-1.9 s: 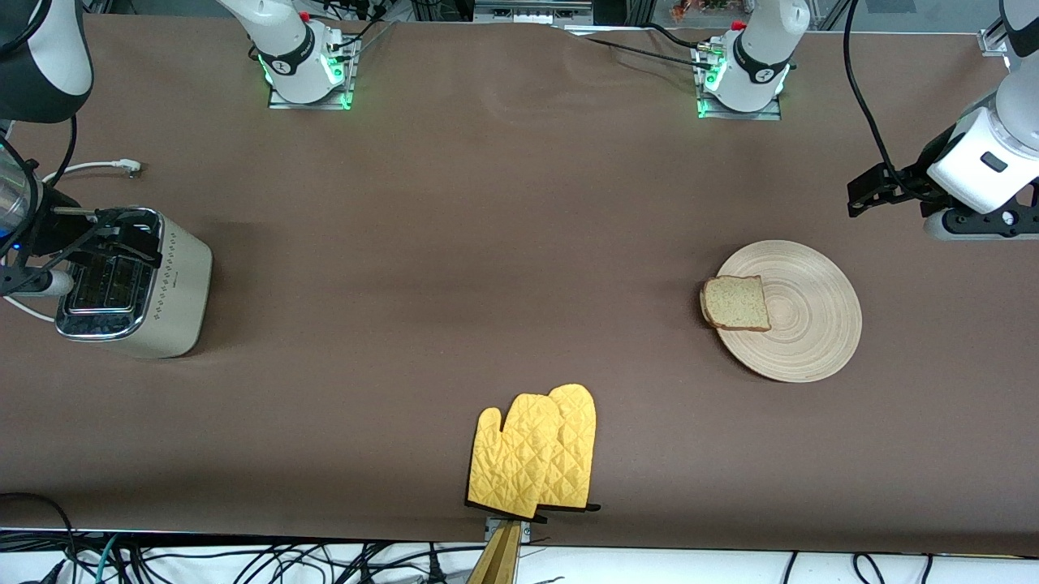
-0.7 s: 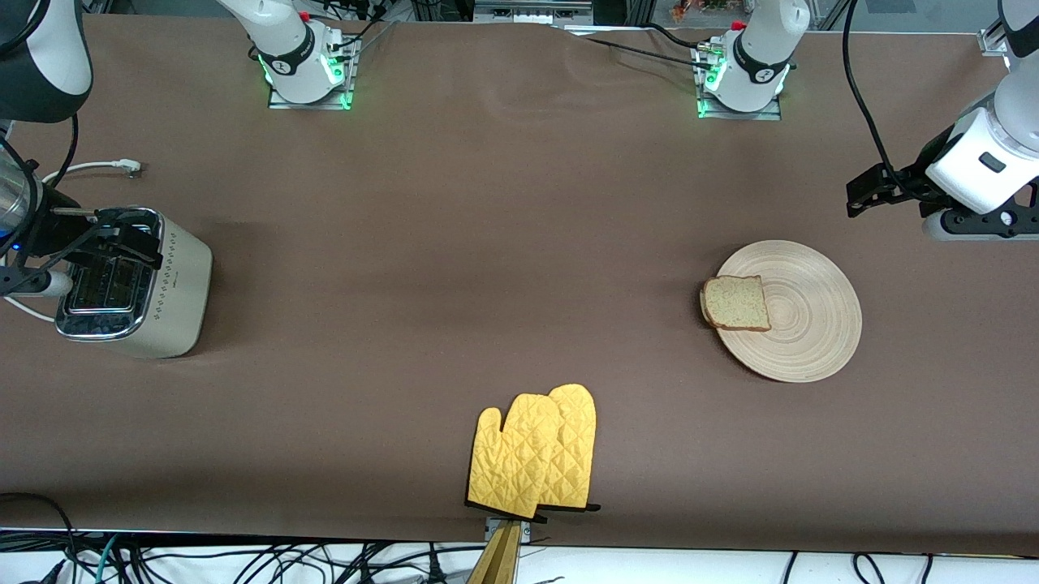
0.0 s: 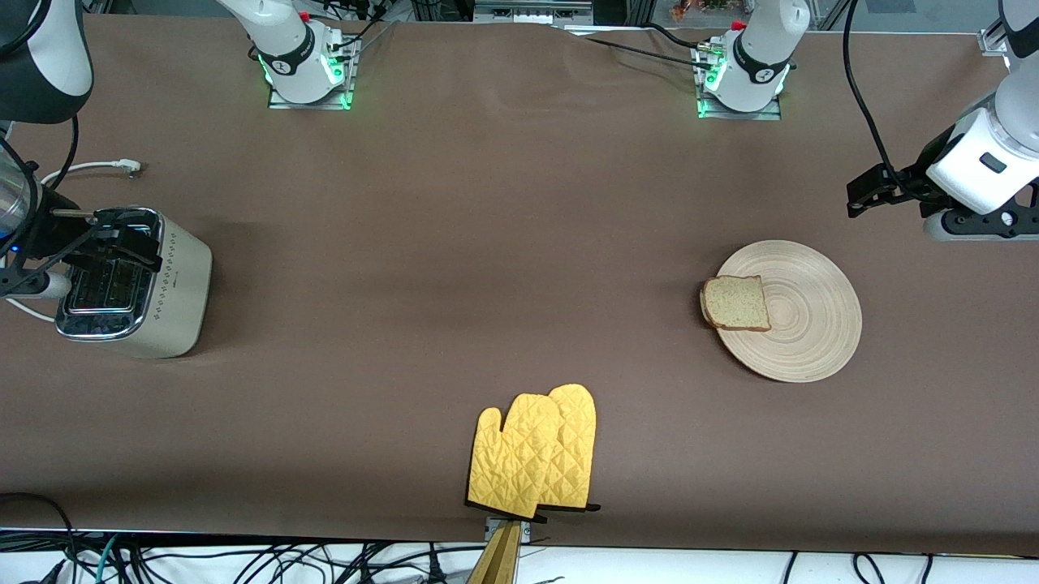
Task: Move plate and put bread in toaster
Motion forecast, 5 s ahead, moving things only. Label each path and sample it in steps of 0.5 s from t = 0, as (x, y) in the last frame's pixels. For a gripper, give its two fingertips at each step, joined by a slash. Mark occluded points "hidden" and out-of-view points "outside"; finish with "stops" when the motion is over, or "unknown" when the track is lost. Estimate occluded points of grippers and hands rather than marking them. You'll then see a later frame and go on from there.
robot's left gripper: (853, 211)/(919, 210) (853, 211)/(919, 210) (853, 211)/(919, 210) (853, 211)/(919, 210) (854, 211)/(919, 210) (868, 222)/(932, 218) (876, 233)/(937, 227) (870, 232)/(932, 227) (870, 236)/(929, 232) (897, 270)/(942, 273) (890, 289)/(918, 296)

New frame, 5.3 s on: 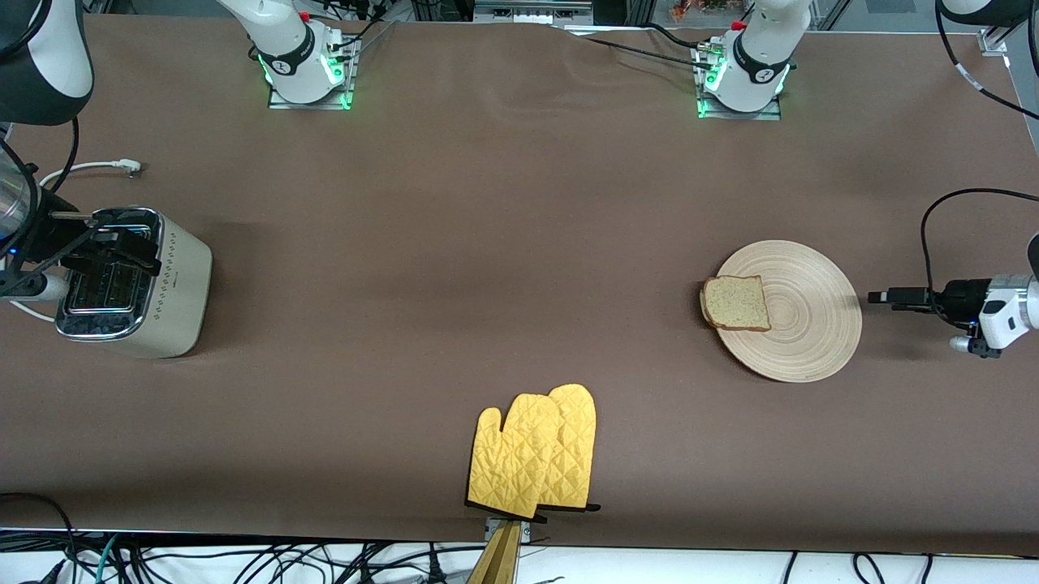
round wooden plate: (787, 310) (787, 310) (787, 310) (784, 310) (783, 310) (760, 310) (737, 310) (680, 308) (580, 303) (531, 303) (509, 305)
slice of bread: (735, 303) (735, 303) (735, 303) (732, 303) (731, 303) (707, 301) (684, 298) (627, 295) (529, 290) (481, 291) (460, 294)
robot's left gripper: (870, 297)/(892, 304) (845, 303)/(862, 310) (834, 303)/(846, 310) (831, 305)/(836, 309) (830, 306)/(832, 307) (821, 309)/(822, 311) (804, 309)/(804, 311) (738, 311)/(738, 313) (630, 308)/(632, 310) (557, 307)/(560, 309) (560, 308)/(569, 313)
robot's right gripper: (95, 268)/(159, 270) (96, 268)/(159, 270) (96, 268)/(159, 270) (96, 268)/(159, 270) (96, 268)/(159, 270) (96, 268)/(159, 270) (96, 268)/(159, 270) (103, 272)/(165, 274) (107, 275)/(168, 277) (111, 276)/(173, 277) (118, 279)/(178, 281)

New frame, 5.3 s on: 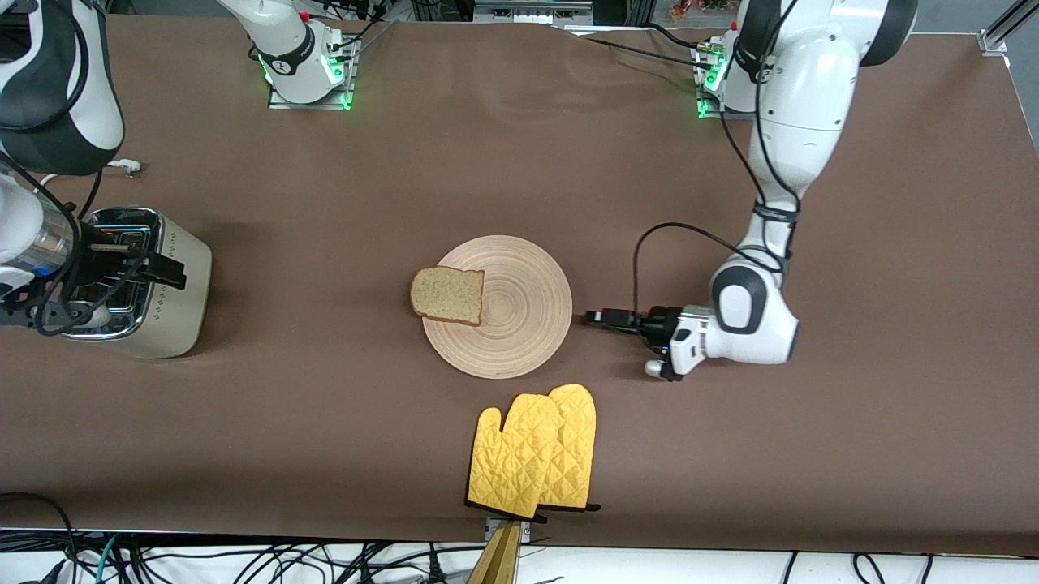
robot's left gripper: (587, 315)/(603, 322) (708, 305)/(734, 319) (797, 267)/(842, 289) (850, 243)/(905, 264) (858, 203)/(924, 208) (864, 204)/(929, 204) (877, 210)/(943, 208) (856, 211)/(919, 209) stops
robot's right gripper: (125, 281)/(184, 282) (179, 289)/(233, 287) (233, 296)/(280, 293) (250, 296)/(298, 292) (269, 299)/(315, 294) (323, 300)/(364, 303) (371, 302)/(409, 309) (391, 299)/(427, 308) (395, 291)/(430, 300) (398, 289)/(432, 297) (412, 291)/(425, 294)

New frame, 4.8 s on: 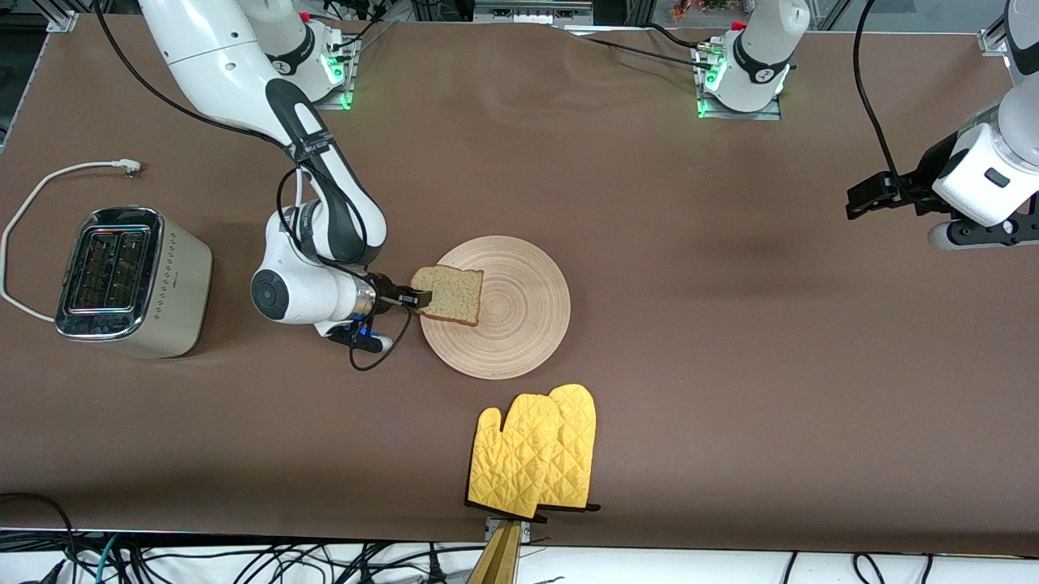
slice of bread: (448, 295) (446, 295) (446, 295) (419, 302) (389, 313) (339, 310) (278, 301) (217, 292) (142, 275) (64, 256) (56, 262)
robot's right gripper: (407, 290)/(428, 295) (416, 292)/(420, 293) (418, 292)/(421, 293) (388, 300)/(391, 300) (368, 304)/(372, 304) (330, 312)/(334, 313) (262, 307)/(266, 308) (186, 287)/(190, 288) (86, 259)/(91, 259) (20, 246)/(26, 246) (6, 258)/(12, 259)

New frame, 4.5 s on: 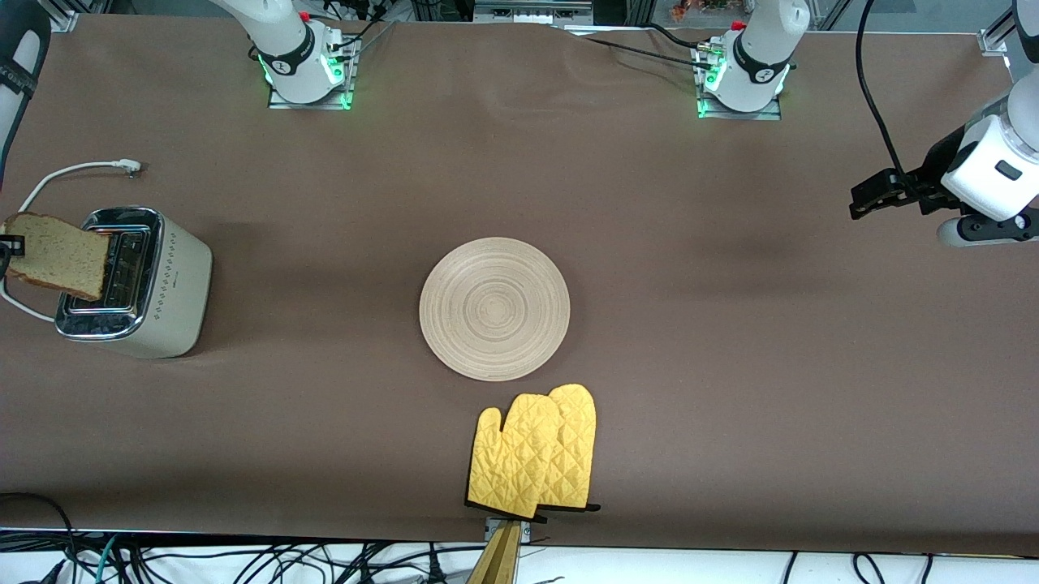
slice of bread: (57, 255) (55, 263) (54, 271) (60, 267) (68, 260) (76, 253) (76, 255) (75, 262) (90, 275) stops
robot's right gripper: (18, 247)/(23, 247) (6, 260)/(12, 260) (12, 265)/(18, 265) (32, 262)/(38, 262) (51, 246)/(56, 246) (53, 239)/(57, 239) (53, 235)/(58, 235) (49, 256)/(54, 257) (58, 273)/(81, 275) (34, 302)/(96, 301) (76, 315)/(137, 308)

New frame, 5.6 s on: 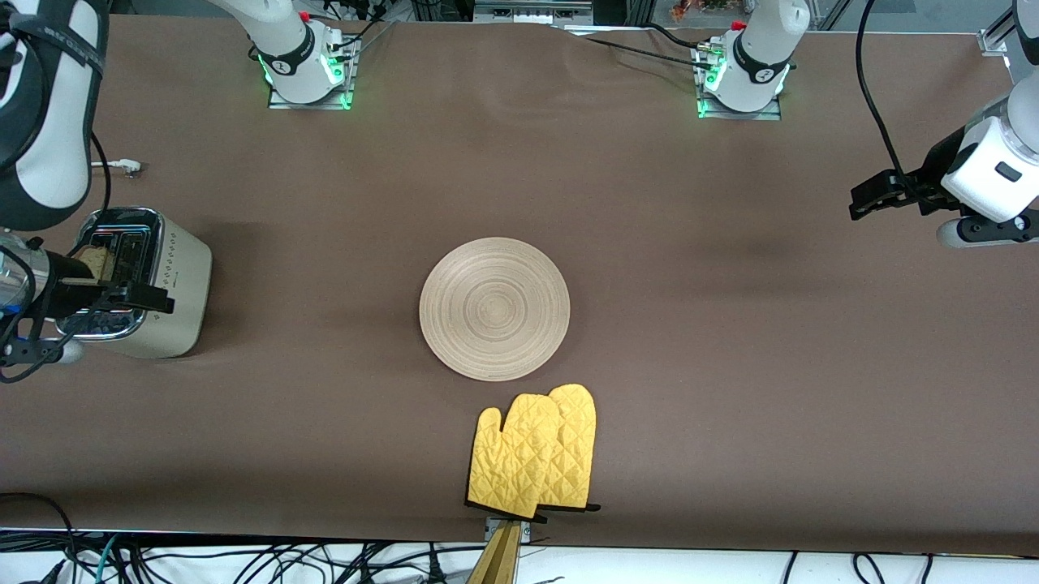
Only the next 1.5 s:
robot's right gripper: (118, 303)/(174, 304) (118, 290)/(175, 289) (84, 246)/(145, 244) (83, 237)/(149, 234)

